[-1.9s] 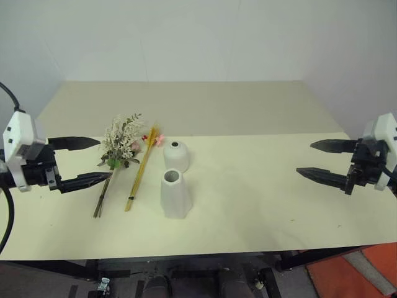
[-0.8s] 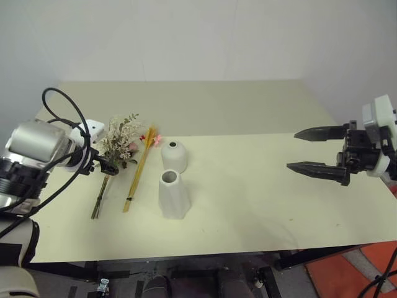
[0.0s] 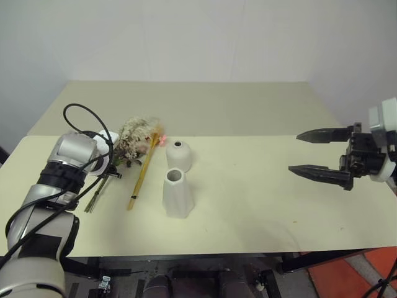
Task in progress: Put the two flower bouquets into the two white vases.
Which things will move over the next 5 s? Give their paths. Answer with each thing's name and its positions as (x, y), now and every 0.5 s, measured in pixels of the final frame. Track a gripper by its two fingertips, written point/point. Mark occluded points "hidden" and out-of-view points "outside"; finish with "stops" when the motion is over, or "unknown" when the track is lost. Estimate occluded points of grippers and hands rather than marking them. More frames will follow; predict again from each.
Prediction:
pink rose bouquet: (126, 154) (91, 65) (115, 40) (154, 43) (172, 52) (174, 60) (175, 60) (172, 53) (174, 60) (178, 75) (178, 90)
left gripper: (114, 166)/(116, 170) (102, 110)/(105, 114) (136, 72)/(140, 75) (171, 91)/(175, 94) (186, 106)/(189, 109) (187, 114)/(191, 117) (187, 113)/(191, 116) (186, 107)/(189, 110) (187, 112)/(190, 115) (188, 124)/(191, 127) (178, 131)/(182, 147)
right gripper: (296, 138)/(288, 168) (298, 143)/(290, 173) (298, 147)/(289, 177) (300, 149)/(290, 179) (301, 149)/(290, 179) (301, 148)/(290, 178) stops

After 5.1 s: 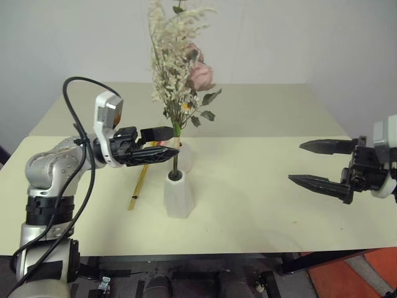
pink rose bouquet: (178, 93) (159, 109) (151, 131) stops
yellow wheat bouquet: (150, 161) (150, 161) (150, 161) (149, 161) (147, 161) (139, 162) (140, 107) (154, 74) (170, 63) (185, 52) (190, 54)
left gripper: (175, 132)/(179, 151) (171, 145)/(176, 167) (160, 163)/(169, 186) (138, 158)/(149, 175) (141, 158)/(153, 167) (141, 160)/(146, 164) (141, 118)/(144, 122) (154, 99)/(157, 102) (170, 89)/(174, 91) (186, 78)/(190, 80) (190, 79)/(193, 81)
right gripper: (299, 147)/(288, 176) (297, 148)/(287, 178) (295, 146)/(285, 176) (293, 148)/(284, 177) (292, 148)/(284, 178) (296, 149)/(287, 180) (294, 148)/(285, 179) (296, 148)/(287, 179) (302, 149)/(292, 180) (308, 149)/(297, 182) (310, 151)/(299, 183)

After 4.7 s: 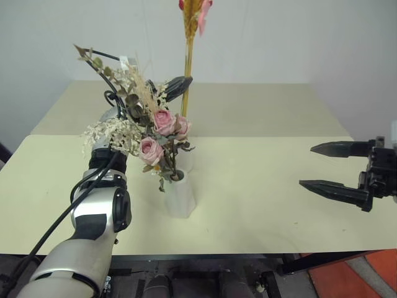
yellow wheat bouquet: (189, 51) (191, 56) (192, 61) (192, 61) (191, 56) (192, 59) (194, 68) (194, 73) (192, 75) (195, 89) (193, 103)
left gripper: (189, 77)/(193, 79) (190, 81)/(194, 83) (191, 84)/(195, 86) (191, 84)/(195, 86) (190, 80)/(194, 82) (191, 82)/(195, 84) (192, 89)/(196, 91) (191, 93)/(195, 95) (190, 95)/(193, 97) (192, 98)/(196, 101) (163, 121)/(170, 129)

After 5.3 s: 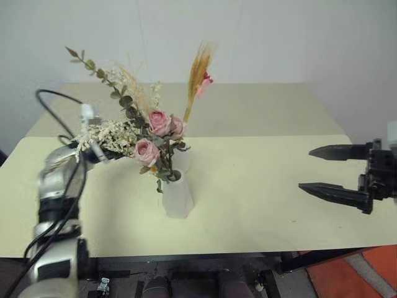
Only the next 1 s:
left gripper: (133, 142)/(142, 153) (98, 139)/(111, 165) (95, 153)/(110, 181)
right gripper: (308, 153)/(298, 185) (284, 148)/(278, 177) (270, 150)/(265, 177)

